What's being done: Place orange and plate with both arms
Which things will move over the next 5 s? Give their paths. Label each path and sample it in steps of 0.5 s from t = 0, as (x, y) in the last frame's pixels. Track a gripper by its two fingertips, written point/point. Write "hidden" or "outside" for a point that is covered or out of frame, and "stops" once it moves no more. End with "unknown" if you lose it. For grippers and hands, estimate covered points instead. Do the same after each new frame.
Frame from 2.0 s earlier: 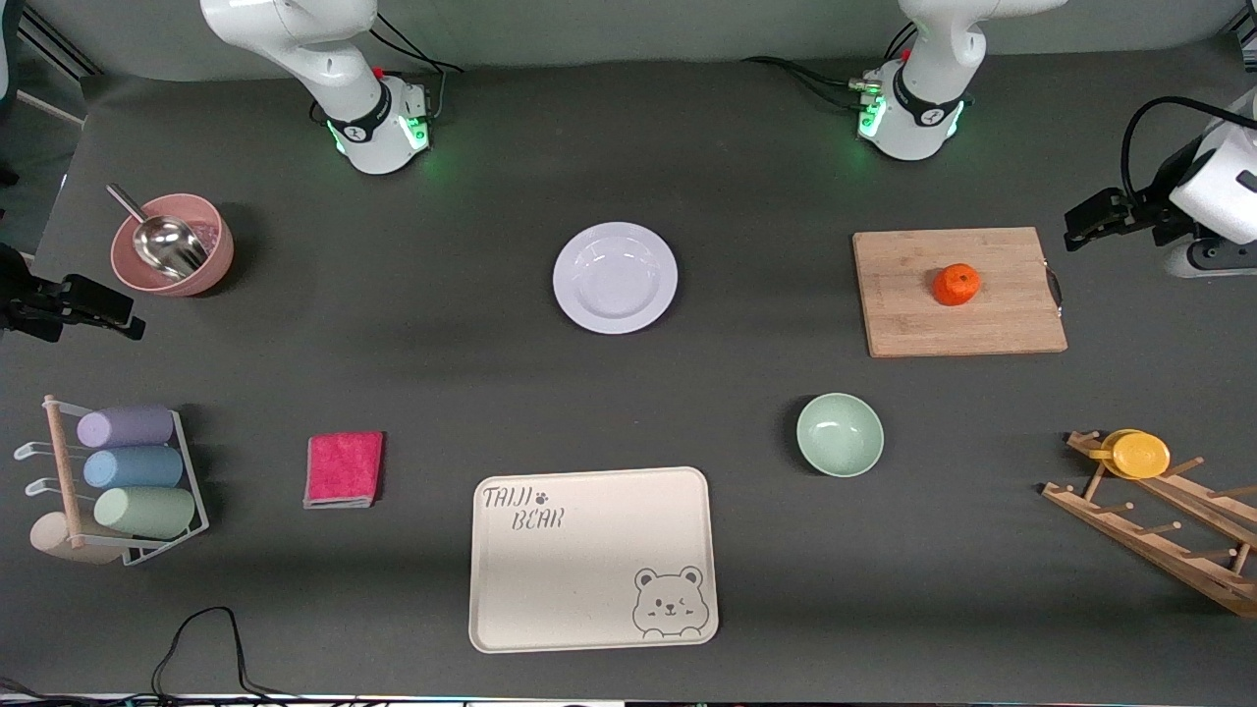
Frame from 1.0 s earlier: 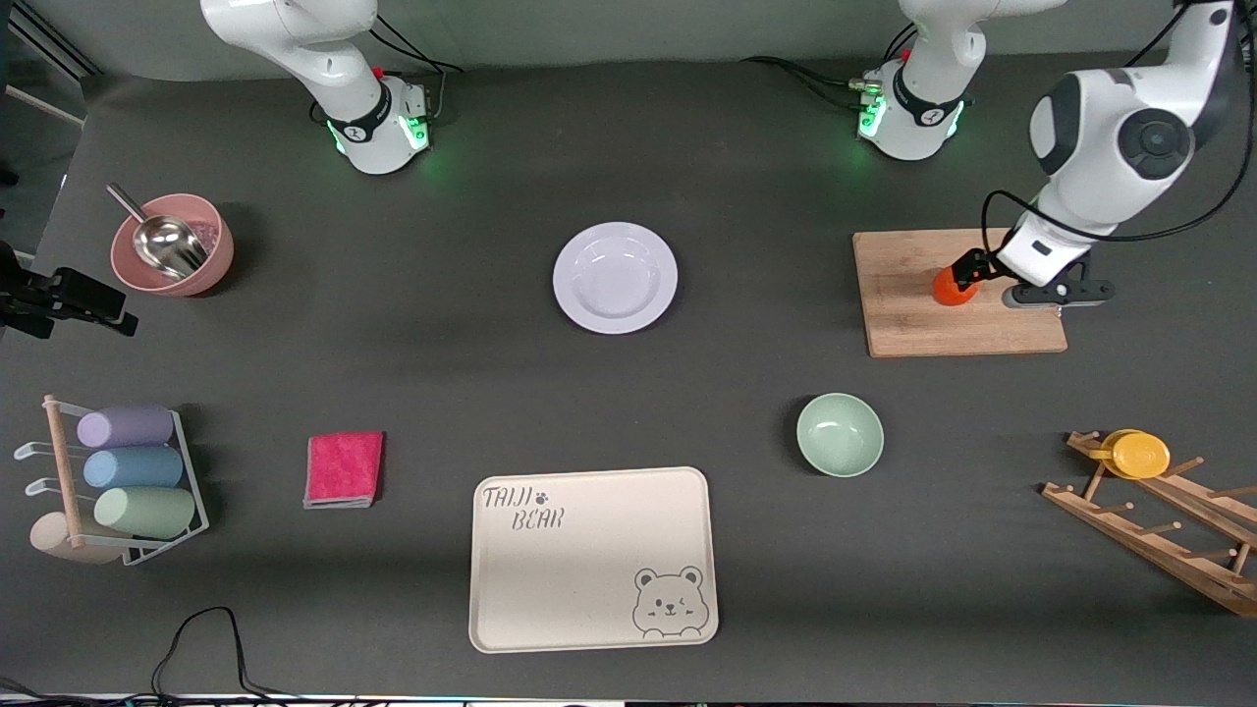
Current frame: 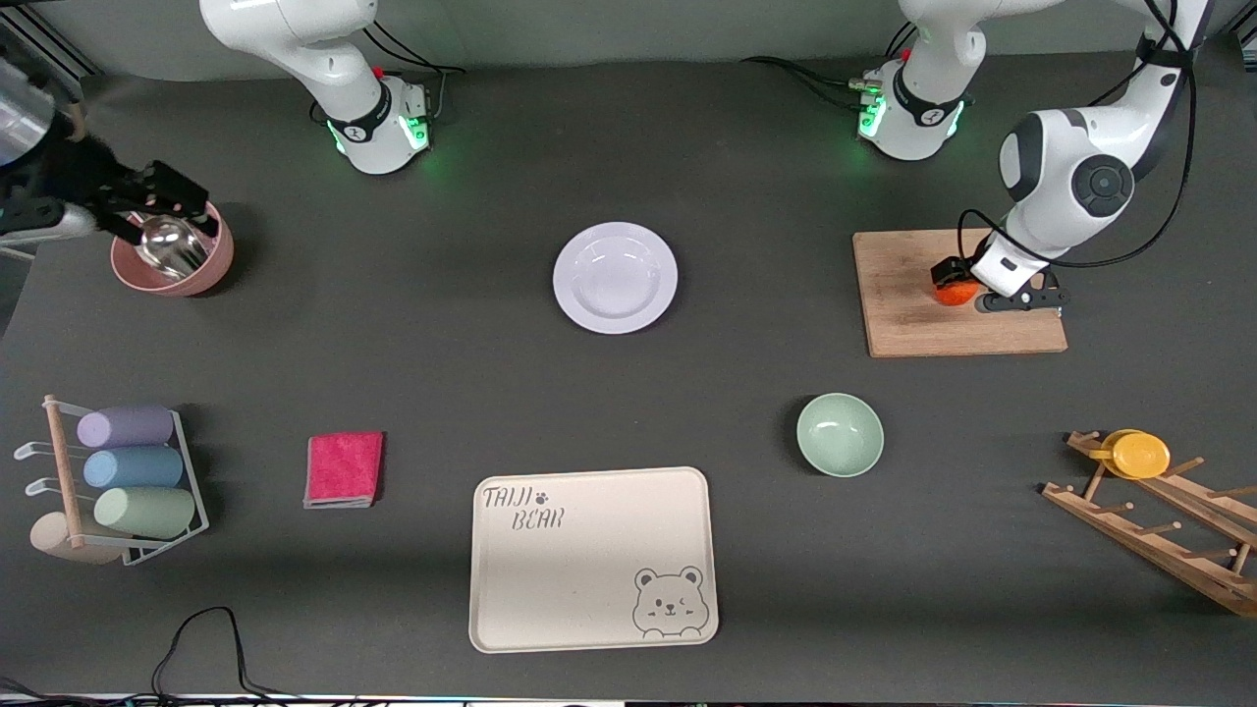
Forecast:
orange: (956, 285) (962, 284) (967, 283) (942, 266) (840, 233) (685, 227) (623, 236) hidden hidden (619, 273) (619, 273)
robot's left gripper: (941, 284)/(992, 280) (938, 283)/(984, 279) (942, 283)/(977, 280) (957, 270)/(996, 266) (816, 218)/(858, 207) (651, 219)/(690, 207) (601, 254)/(634, 242) (596, 271)/(627, 259) (593, 276)/(634, 259) (628, 304)/(677, 280) (795, 337)/(855, 313)
robot's right gripper: (144, 239)/(213, 232) (229, 209)/(295, 196) (269, 201)/(330, 184) (336, 218)/(380, 194) (395, 235)/(417, 208) (441, 258)/(452, 232) (468, 273)/(475, 250) (469, 281)/(477, 260) (469, 282)/(478, 263) (477, 279)/(481, 270) (482, 283)/(486, 273)

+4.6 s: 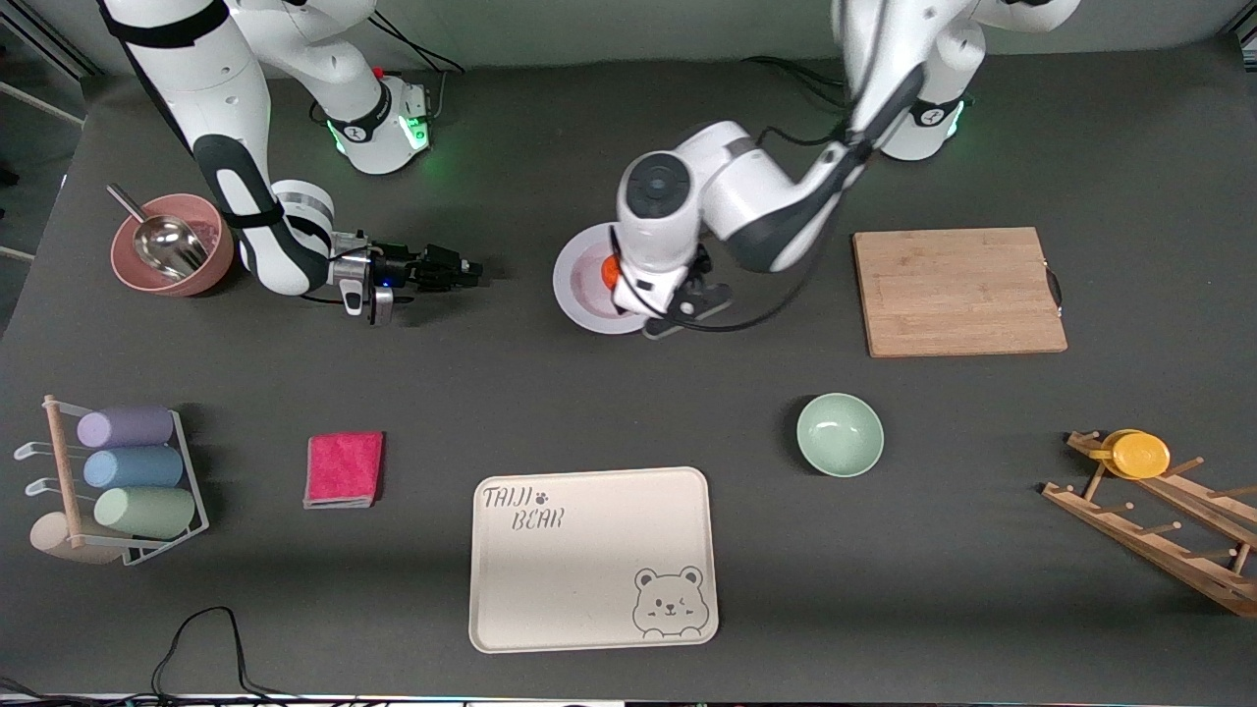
orange: (619, 273) (619, 273) (619, 273) (619, 273) (619, 273) (621, 275) (615, 277) (602, 277) (605, 387) (605, 489) (604, 509)
pale lavender plate: (615, 277) (615, 277) (615, 277) (615, 277) (615, 277) (617, 279) (610, 282) (595, 285) (597, 393) (597, 497) (597, 516)
robot's left gripper: (637, 307)/(687, 283) (817, 339)/(878, 315) (1015, 331)/(1086, 312) (1076, 305)/(1155, 295) (1100, 278)/(1184, 271) (1107, 260)/(1191, 257) (1154, 248)/(1238, 240) (1119, 255)/(1203, 253) (1115, 262)/(1198, 260) (1125, 273)/(1207, 269) (1123, 274)/(1205, 270)
robot's right gripper: (477, 279)/(481, 270) (483, 283)/(486, 273) (513, 284)/(516, 274) (540, 288)/(545, 277) (566, 291)/(570, 280) (571, 289)/(571, 287) (570, 295)/(570, 294) (536, 294)/(536, 293) (537, 402)/(537, 401) (533, 511)/(533, 511) (539, 539)/(539, 539)

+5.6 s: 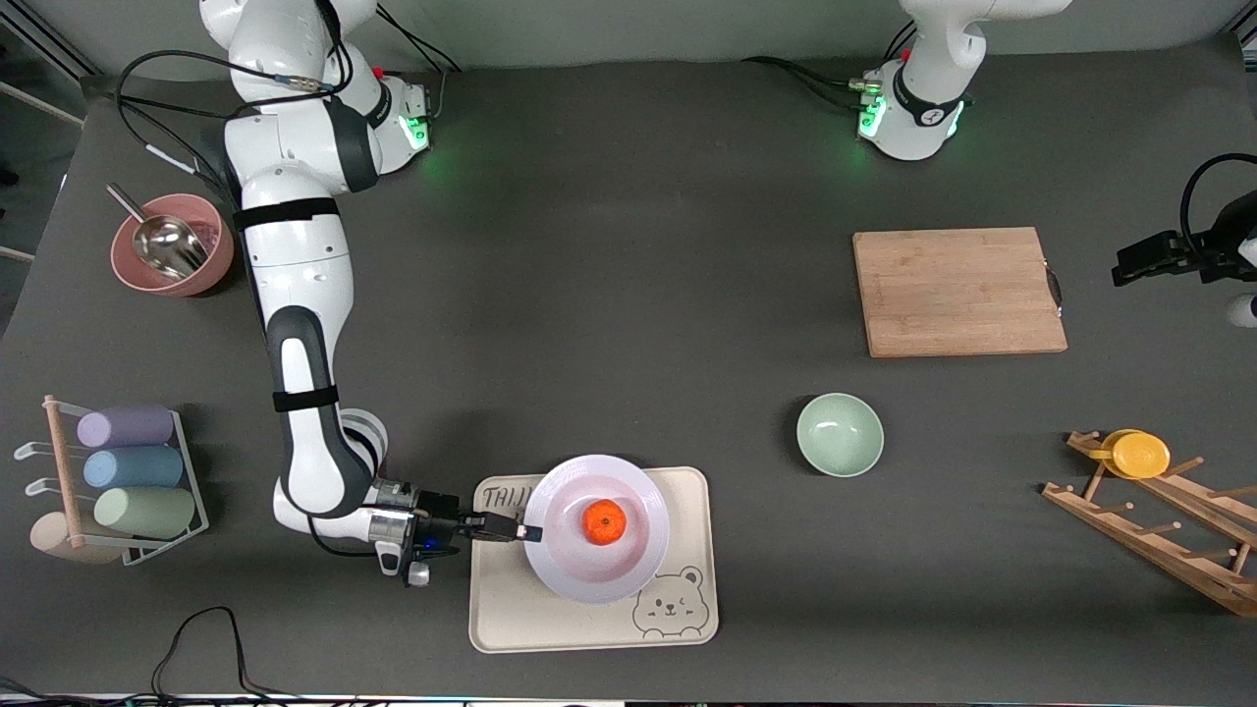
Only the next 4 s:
robot's left gripper: (1119, 278)/(1201, 275) (1121, 277)/(1203, 276) (1124, 280)/(1207, 279) (1123, 281)/(1206, 279) (1124, 287)/(1208, 286) (1113, 289)/(1197, 290) (1106, 290)/(1190, 292) (1096, 289)/(1180, 293) (1092, 291)/(1175, 294)
robot's right gripper: (540, 536)/(541, 536) (541, 533)/(541, 533) (535, 535)/(540, 531) (487, 532)/(496, 523) (379, 505)/(398, 484) (209, 415)/(256, 389) (133, 325)/(200, 309) (117, 310)/(190, 297) (104, 310)/(178, 298)

